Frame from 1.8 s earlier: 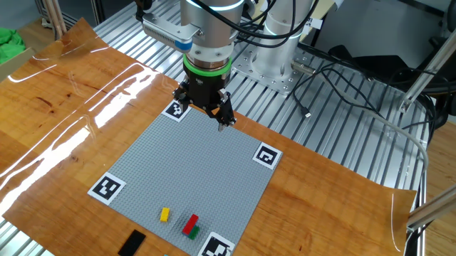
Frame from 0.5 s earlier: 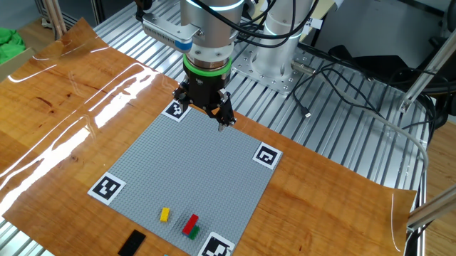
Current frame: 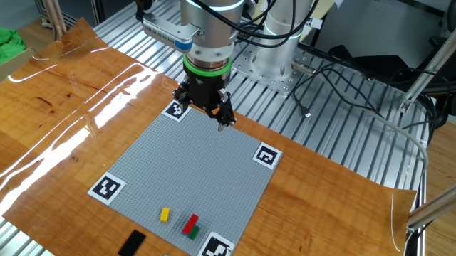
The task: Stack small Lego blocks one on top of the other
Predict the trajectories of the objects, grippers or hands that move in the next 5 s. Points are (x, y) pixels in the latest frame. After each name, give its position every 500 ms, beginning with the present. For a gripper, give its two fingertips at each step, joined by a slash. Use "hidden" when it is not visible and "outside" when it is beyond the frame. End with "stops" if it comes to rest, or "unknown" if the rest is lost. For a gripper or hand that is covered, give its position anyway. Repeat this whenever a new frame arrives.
gripper: (220, 128)/(185, 110) (220, 128)/(185, 110) (219, 129)/(186, 113) (209, 130)/(197, 125) (202, 137)/(202, 137) (194, 154)/(194, 154) (187, 168)/(187, 168) (183, 177)/(183, 177) stops

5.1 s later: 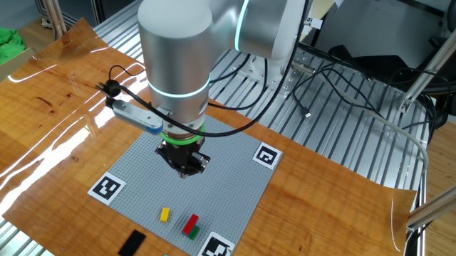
yellow Lego brick: (165, 215) (165, 215) (165, 215) (165, 215) (165, 215) (164, 214) (164, 214) (165, 211) (172, 209) (188, 210) (190, 220)
gripper: (184, 175)/(184, 175) (184, 178)/(184, 178) (179, 198)/(173, 196) (173, 207)/(166, 204) (169, 214)/(162, 211) (170, 214)/(162, 211) (169, 216)/(162, 213) (169, 214)/(164, 212) (179, 212)/(174, 209) (193, 214)/(188, 211) (193, 224)/(189, 221)

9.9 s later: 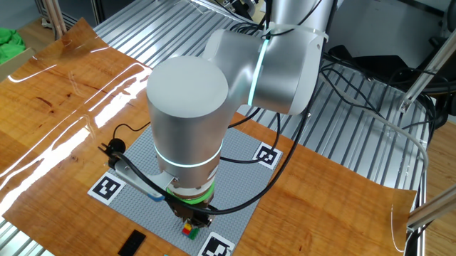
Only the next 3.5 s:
gripper: (194, 223)/(188, 219) (192, 218)/(192, 218) (193, 220)/(193, 220) (194, 219)/(194, 219) (192, 221)/(192, 221) (191, 215)/(191, 215) (184, 213)/(179, 210) (173, 209)/(173, 209)

